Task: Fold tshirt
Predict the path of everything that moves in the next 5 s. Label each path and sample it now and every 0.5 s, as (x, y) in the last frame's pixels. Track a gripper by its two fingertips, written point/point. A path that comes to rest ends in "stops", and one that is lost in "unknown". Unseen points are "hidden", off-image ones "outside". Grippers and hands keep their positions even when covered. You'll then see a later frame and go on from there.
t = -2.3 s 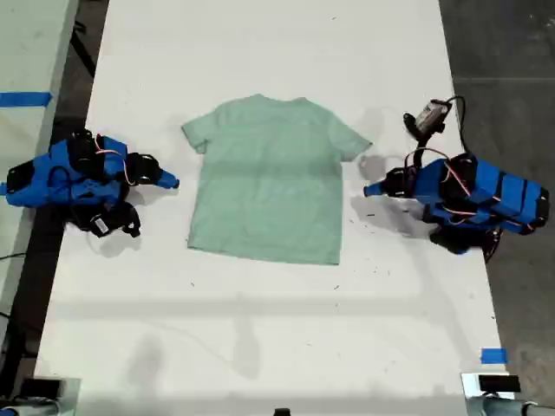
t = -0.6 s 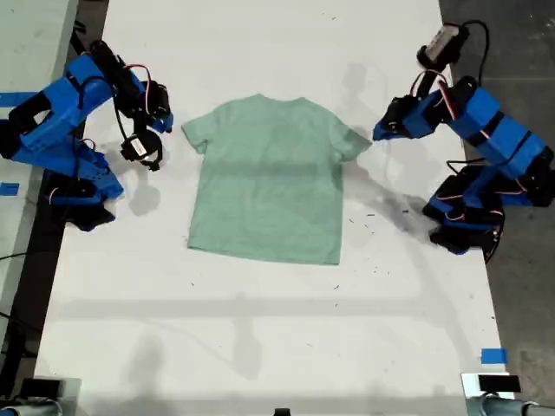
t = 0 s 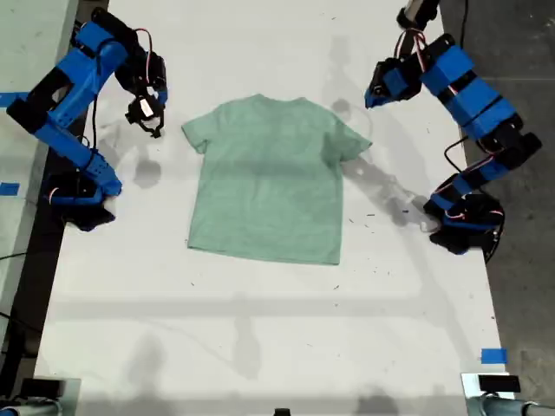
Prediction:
left gripper: (165, 104)/(162, 107) (167, 105)/(164, 109) (168, 106)/(165, 110) (169, 107)/(166, 110) (170, 108)/(166, 111) (171, 109)/(167, 112) (172, 109)/(168, 113) (172, 110)/(168, 113) (173, 111)/(169, 114) (196, 114)/(170, 115) (217, 111)/(177, 114)
right gripper: (366, 104)/(368, 107) (354, 128)/(373, 129) (349, 140)/(369, 141) (348, 145)/(359, 146) (339, 134)/(346, 135) (330, 123)/(334, 125) (301, 130)/(304, 131) (273, 135)/(294, 137) (278, 129)/(308, 131) (294, 132)/(323, 133) (303, 137)/(331, 138)

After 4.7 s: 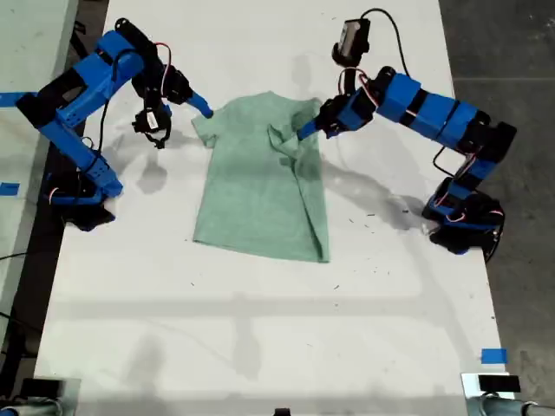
mint green t-shirt: (262, 178) (262, 178) (262, 178) (258, 175) (250, 168) (248, 165) (250, 166) stops
left gripper: (211, 115)/(170, 116) (221, 108)/(181, 113) (223, 124)/(192, 124) (211, 126)/(197, 126) (204, 115)/(200, 116) (222, 110)/(219, 111) (251, 122)/(242, 123) (264, 128)/(244, 127) (232, 137)/(203, 133) (221, 184)/(186, 179) (217, 188)/(183, 182)
right gripper: (299, 136)/(328, 137) (305, 138)/(334, 140) (312, 140)/(340, 142) (318, 142)/(345, 144) (319, 142)/(347, 144) (321, 142)/(348, 145) (323, 142)/(350, 145) (325, 143)/(352, 146) (319, 159)/(346, 161) (307, 184)/(336, 184) (294, 202)/(322, 200)

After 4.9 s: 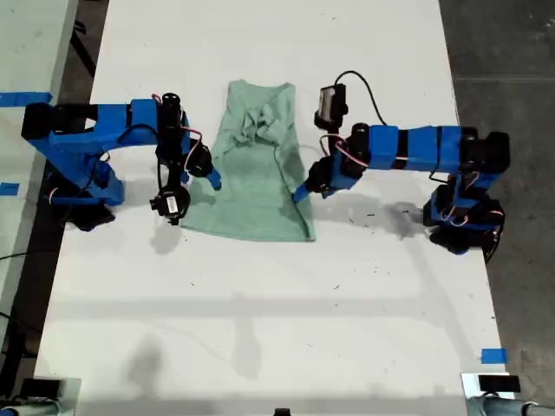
left gripper: (219, 188)/(184, 182) (212, 186)/(178, 181) (212, 186)/(178, 181) (214, 187)/(179, 182) (215, 187)/(181, 182) (216, 188)/(182, 183) (217, 188)/(183, 183) (218, 189)/(184, 183) (218, 189)/(184, 184) (220, 196)/(191, 192) (218, 203)/(204, 202)
right gripper: (294, 198)/(323, 197) (293, 218)/(317, 213) (308, 216)/(312, 215) (297, 214)/(301, 214) (287, 213)/(291, 213) (277, 211)/(280, 211) (259, 212)/(285, 209) (263, 192)/(297, 192) (269, 181)/(303, 183) stops

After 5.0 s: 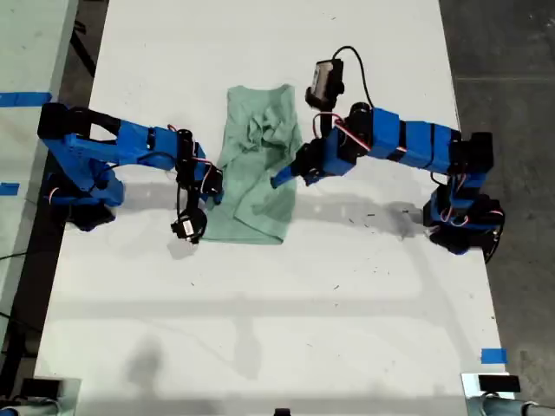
left gripper: (218, 203)/(204, 202) (210, 200)/(207, 200) (215, 192)/(212, 193) (235, 196)/(232, 196) (258, 201)/(239, 198) (249, 191)/(217, 186) (229, 189)/(195, 183) (236, 200)/(201, 193) (246, 214)/(214, 208) (255, 231)/(233, 225) (248, 228)/(240, 227)
right gripper: (272, 184)/(307, 185) (273, 186)/(308, 186) (274, 186)/(309, 186) (274, 186)/(309, 186) (275, 187)/(309, 187) (274, 190)/(310, 189) (273, 191)/(308, 191) (264, 199)/(298, 197) (258, 220)/(289, 215) (258, 231)/(279, 227) (268, 231)/(275, 230)

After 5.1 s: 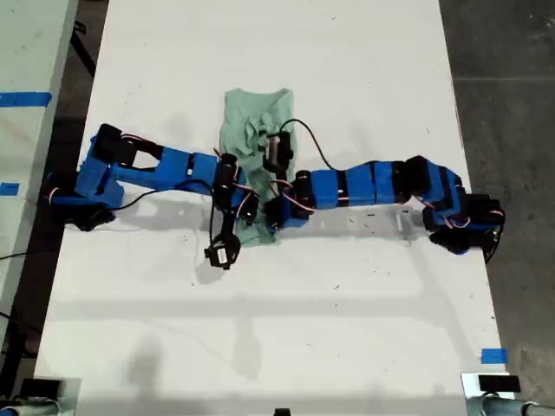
mint green t-shirt: (258, 164) (256, 181) (255, 171) (255, 144) (255, 129) stops
left gripper: (245, 226)/(241, 227) (251, 233)/(247, 233) (251, 204)/(247, 205) (243, 123)/(239, 124) (243, 111)/(229, 111) (233, 112)/(205, 110) (209, 131)/(187, 130) (176, 185)/(173, 187) (179, 189)/(177, 191) stops
right gripper: (271, 231)/(275, 230) (273, 239)/(277, 239) (274, 202)/(277, 203) (277, 117)/(279, 120) (279, 105)/(294, 107) (288, 117)/(320, 118) (319, 140)/(343, 142) (368, 196)/(370, 198) stops

